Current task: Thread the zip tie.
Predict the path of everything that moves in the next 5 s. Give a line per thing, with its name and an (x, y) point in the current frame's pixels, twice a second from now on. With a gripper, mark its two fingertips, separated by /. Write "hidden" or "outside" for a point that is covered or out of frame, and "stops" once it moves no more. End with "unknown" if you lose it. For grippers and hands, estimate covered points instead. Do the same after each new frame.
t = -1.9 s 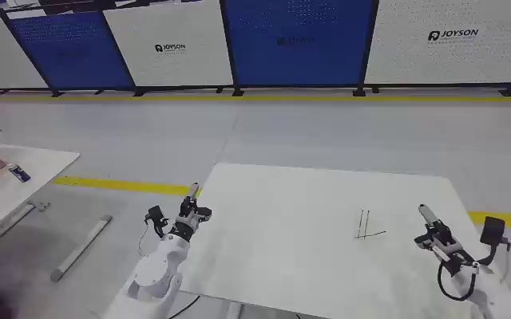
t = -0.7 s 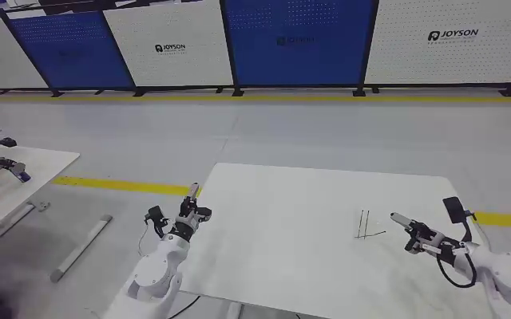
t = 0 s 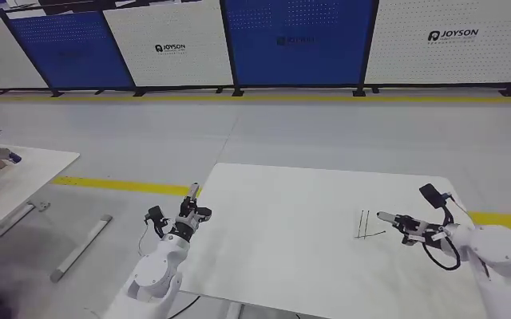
robot's right gripper: (378, 214)/(404, 235) (372, 213)/(397, 235) (373, 214)/(398, 238) (372, 215)/(398, 239) (370, 214)/(398, 240) (373, 213)/(402, 239) (378, 225)/(395, 238) (378, 227)/(390, 236) (379, 228)/(385, 233) (382, 231)/(383, 232) (383, 228)/(383, 228)

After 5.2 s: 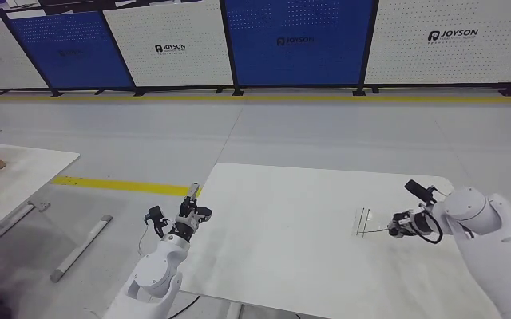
black zip tie: (375, 231) (388, 223) (385, 220) (364, 221) (350, 221) (331, 217) (327, 219) (320, 215) (320, 216) (319, 215) (312, 213)
robot's left gripper: (205, 209)/(195, 182) (205, 209)/(195, 182) (205, 209)/(195, 182) (205, 209)/(195, 182) (205, 209)/(195, 182) (205, 209)/(195, 182) (205, 209)/(195, 182) (205, 209)/(195, 182) (207, 208)/(198, 182) (231, 217)/(231, 188) (246, 232)/(241, 196)
robot's right gripper: (387, 227)/(388, 228) (402, 221)/(402, 221) (398, 219)/(398, 219) (374, 221)/(374, 221) (373, 221)/(373, 221) (340, 216)/(341, 216) (339, 215)/(339, 215) (331, 213)/(331, 213) (331, 213)/(331, 213) (331, 213)/(331, 213) (322, 211)/(322, 211)

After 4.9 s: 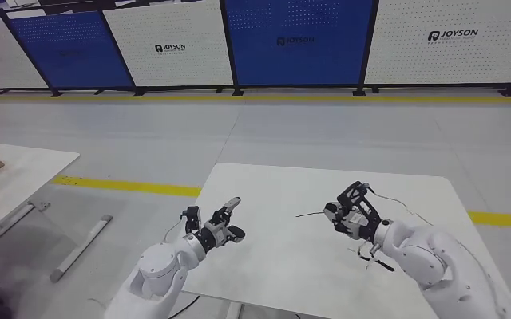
black zip tie: (313, 213) (310, 213) (301, 214) (299, 214) (299, 214) (289, 215) (289, 215) (289, 215) (287, 216) (283, 215) (279, 214)
robot's left gripper: (241, 231)/(238, 196) (251, 231)/(244, 193) (264, 234)/(256, 194) (272, 235)/(262, 194) (281, 240)/(269, 197) (288, 247)/(275, 202) (287, 241)/(269, 197) (289, 238)/(271, 197) (283, 215)/(283, 214) (285, 216)/(285, 215) (279, 212)/(279, 211)
robot's right gripper: (323, 210)/(323, 210) (318, 210)/(318, 210) (305, 212)/(306, 211) (300, 212)/(301, 212) (300, 212)/(301, 212) (291, 215)/(291, 214) (292, 215)/(292, 214) (292, 215)/(292, 214) (292, 215)/(292, 214) (292, 215)/(292, 215) (289, 226)/(305, 193)

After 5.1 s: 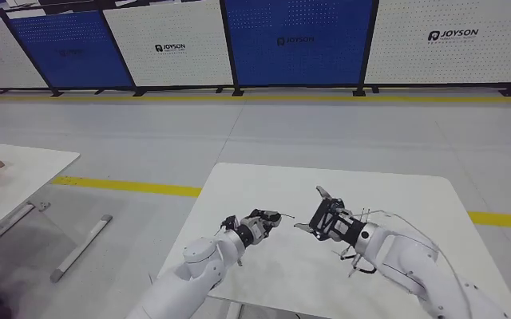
black zip tie: (279, 214) (281, 216) (282, 218) (283, 220) (283, 220) (283, 220) (283, 220) (290, 224) stops
robot's left gripper: (277, 211)/(277, 211) (279, 214)/(279, 214) (280, 214)/(280, 214) (280, 214)/(280, 214) (280, 214)/(280, 214) (280, 214)/(280, 214) (280, 214)/(280, 214) (287, 218)/(287, 218) stops
robot's right gripper: (295, 226)/(317, 189) (303, 235)/(331, 194) (307, 226)/(331, 205) (310, 221)/(330, 206) (318, 230)/(322, 241) (317, 228)/(321, 244) (298, 221)/(309, 241) (298, 221)/(309, 241) (304, 221)/(310, 244) (298, 224)/(302, 236) (299, 228)/(299, 228)

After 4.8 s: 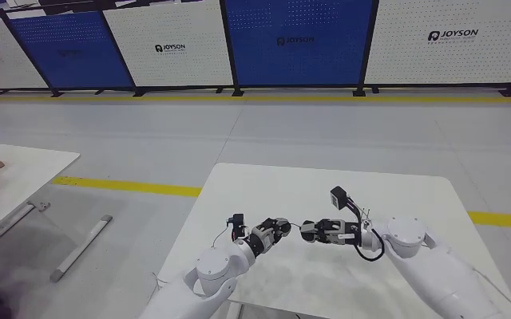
robot's left gripper: (287, 218)/(287, 218) (286, 231)/(286, 207) (289, 239)/(284, 204) (286, 231)/(281, 199) (289, 230)/(286, 203) (292, 218)/(292, 218) (291, 219)/(291, 215) (292, 218)/(292, 218) (291, 221)/(291, 214) (292, 218)/(292, 218) (291, 225)/(291, 212)

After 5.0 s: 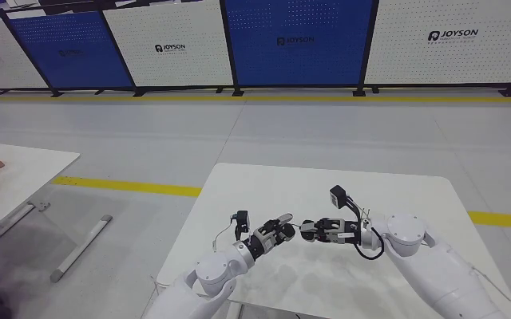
black zip tie: (290, 224) (290, 221) (287, 220) (284, 218) (281, 219) (279, 221) (277, 211) (272, 205) stops
robot's left gripper: (291, 225)/(291, 212) (292, 219)/(292, 219) (290, 217)/(290, 217) (286, 215)/(286, 215) (284, 216)/(284, 216) (281, 218)/(281, 217) (279, 207)/(279, 207) (274, 201)/(274, 201) (256, 180)/(255, 179) (277, 199)/(277, 199) (272, 203)/(273, 203)
robot's right gripper: (299, 228)/(299, 228) (299, 228)/(299, 228) (300, 219)/(303, 231) (323, 206)/(323, 230) (323, 206)/(323, 230) (351, 200)/(340, 225) stops

